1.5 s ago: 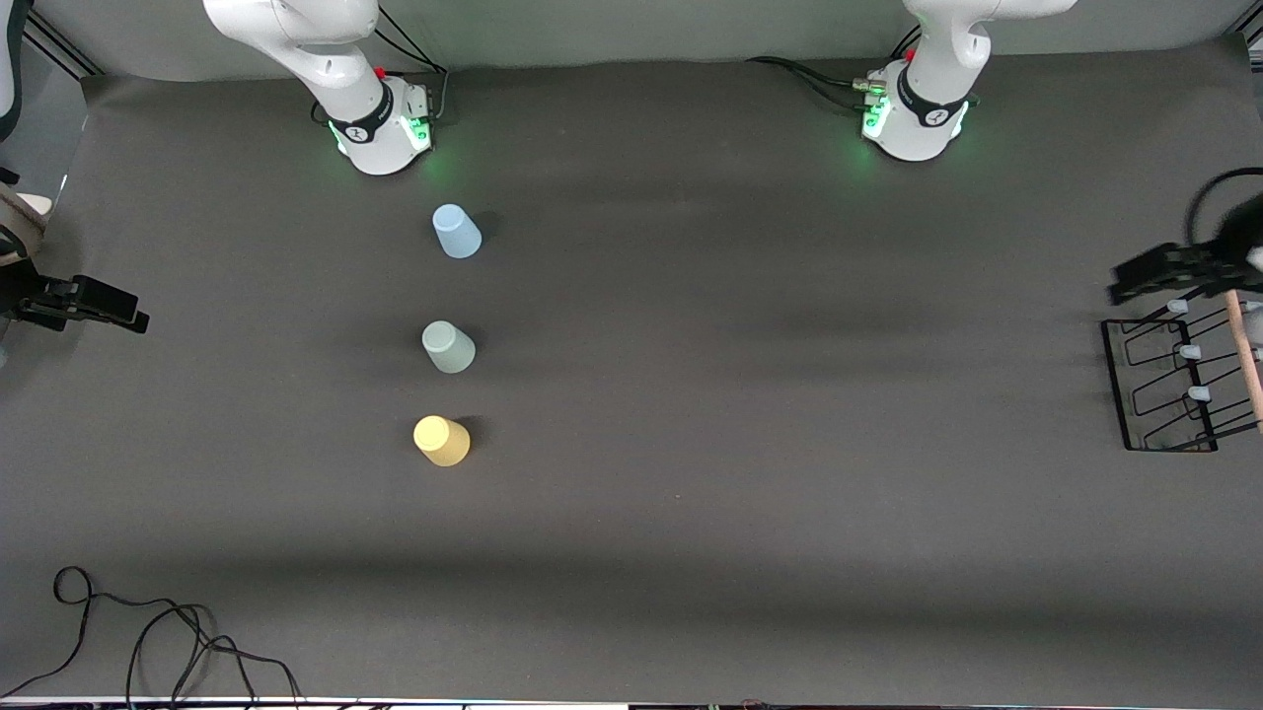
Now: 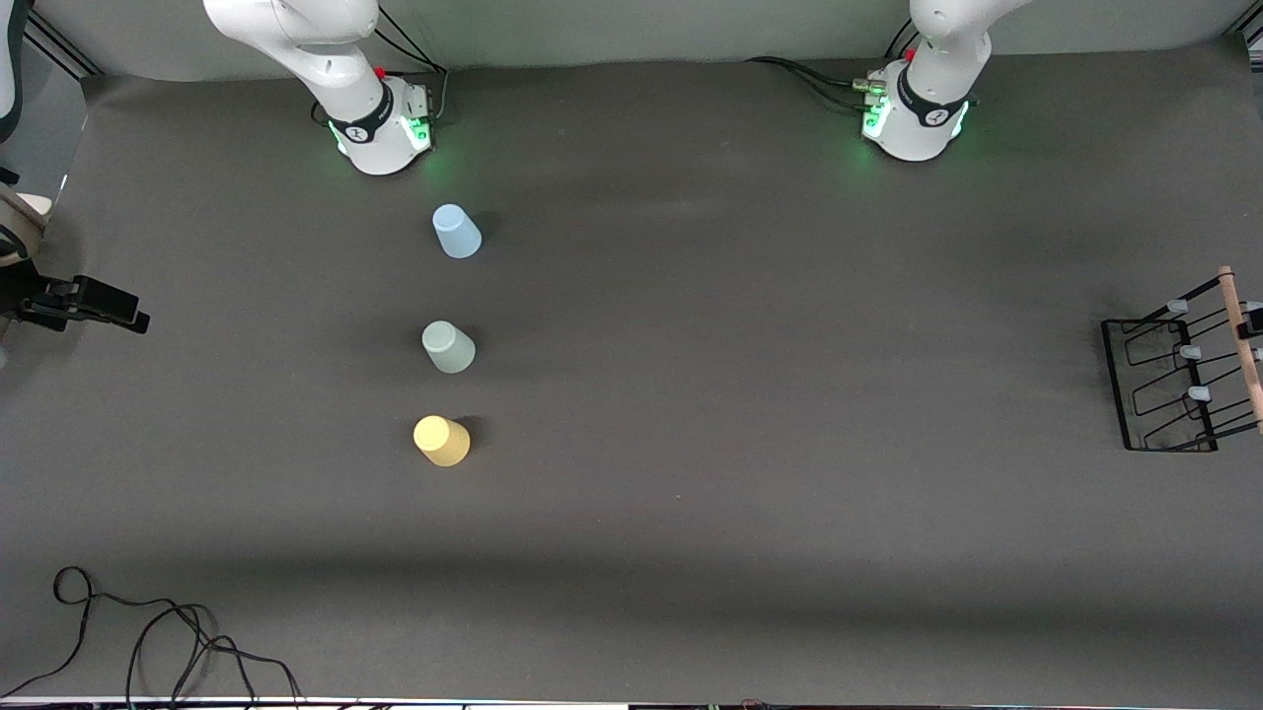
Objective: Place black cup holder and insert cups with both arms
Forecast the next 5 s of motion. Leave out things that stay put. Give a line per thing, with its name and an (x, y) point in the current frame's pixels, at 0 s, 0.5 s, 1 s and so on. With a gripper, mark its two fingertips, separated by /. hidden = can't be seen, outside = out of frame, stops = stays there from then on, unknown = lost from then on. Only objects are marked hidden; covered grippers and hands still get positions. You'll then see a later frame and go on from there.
black wire cup holder with wooden handle: (1190, 371) (1190, 371) (1192, 370) (1208, 370) (1194, 377) (978, 382) (769, 366) (656, 351) (627, 349) stops
robot's left gripper: (1246, 332)/outside (1213, 340)/outside (1234, 338)/(1244, 338) outside (1257, 332)/outside (980, 349)/(992, 350) (758, 327)/(769, 327) (650, 303)/(660, 302) (614, 307)/(623, 307) (610, 309)/(619, 308) (598, 321)/(637, 317)

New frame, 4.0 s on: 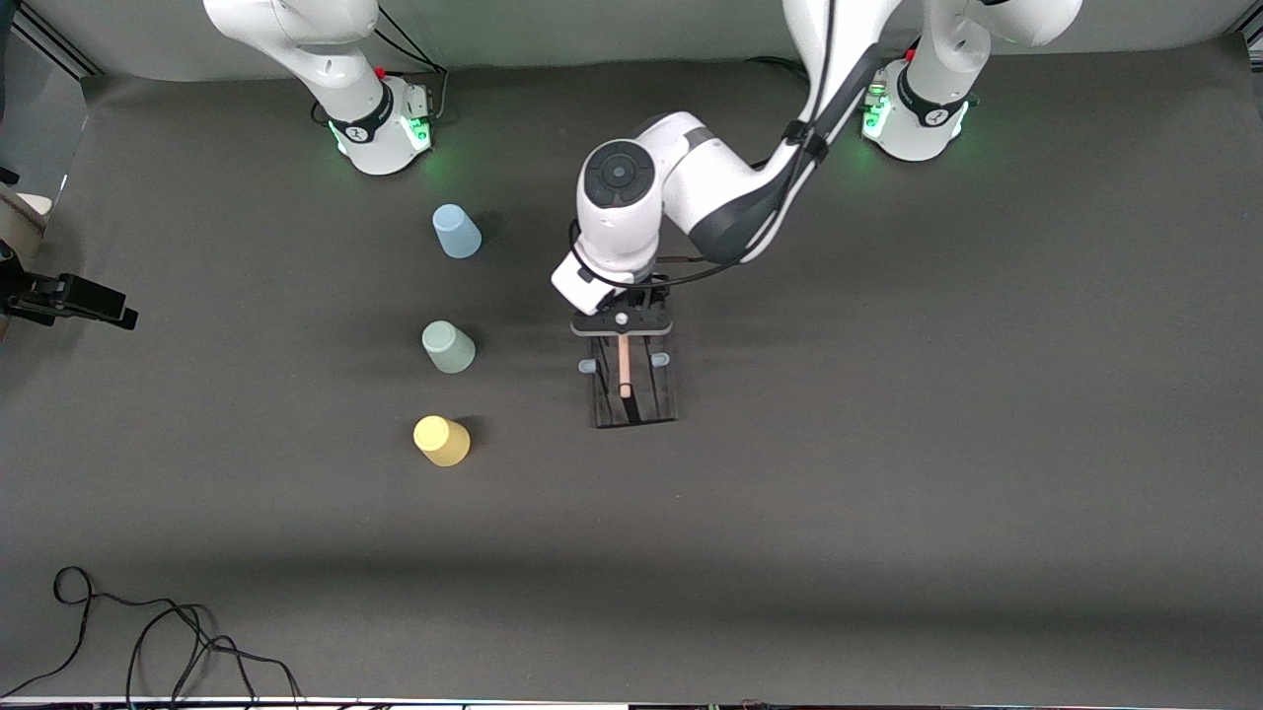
robot's left gripper: (615, 308)/(625, 308) (610, 309)/(619, 308) (598, 319)/(634, 316) (791, 311)/(866, 307) (1037, 293)/(1118, 297) (1077, 300)/(1159, 302) (1076, 300)/(1160, 302) (1066, 299)/(1149, 302) stops
robot's right gripper: (57, 318)/(131, 322) (57, 318)/(131, 321) (57, 318)/(131, 321) (61, 318)/(135, 321) (108, 324)/(175, 329) (257, 337)/(318, 349) (360, 345)/(413, 357) (387, 347)/(435, 358) (418, 356)/(464, 366) (413, 339)/(458, 349) (410, 332)/(454, 343)

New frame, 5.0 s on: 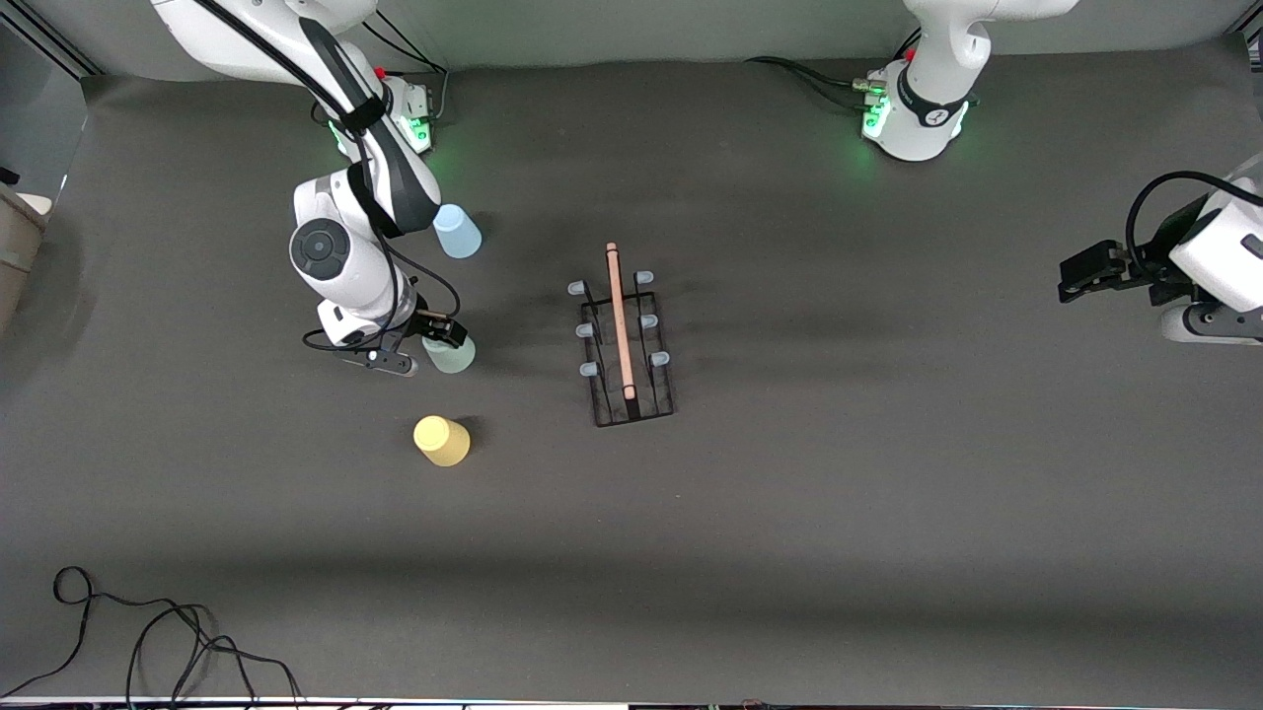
pale green cup: (448, 347) (448, 339) (448, 331) (474, 314) (533, 287) (562, 283) (576, 300) stops
robot's right gripper: (410, 332)/(455, 343) (416, 341)/(457, 350) (419, 337)/(452, 345) (443, 307)/(475, 318) (519, 272)/(551, 287) (539, 269)/(571, 283) (546, 281)/(581, 299) (517, 293)/(566, 315) (385, 359)/(440, 373) (382, 420)/(432, 434) (396, 435)/(444, 449)

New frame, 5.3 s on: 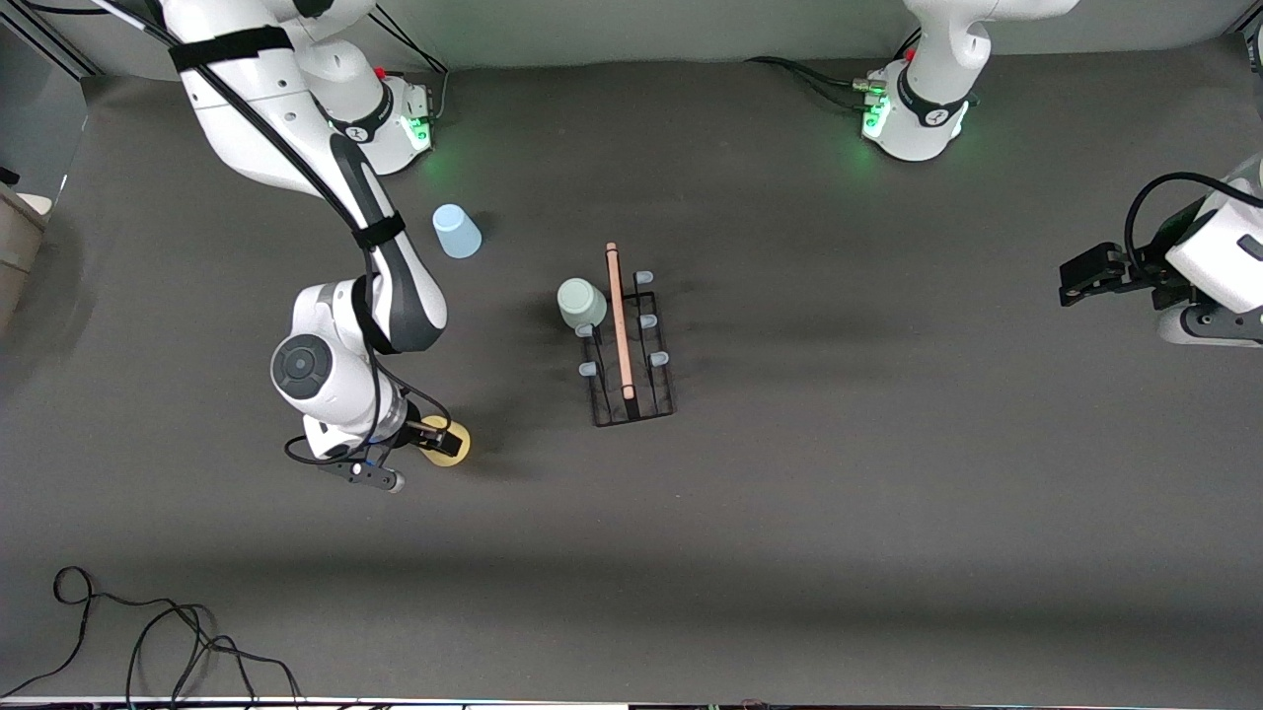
yellow cup: (442, 440) (445, 434) (477, 409) (568, 376) (589, 373) stops
robot's right gripper: (402, 436)/(450, 451) (425, 434)/(459, 444) (446, 401)/(480, 417) (547, 364)/(581, 384) (563, 363)/(597, 382) (549, 365)/(596, 393) (381, 352)/(442, 375) (180, 321)/(253, 330) (128, 312)/(204, 319) (127, 312)/(204, 320) (108, 317)/(180, 325)

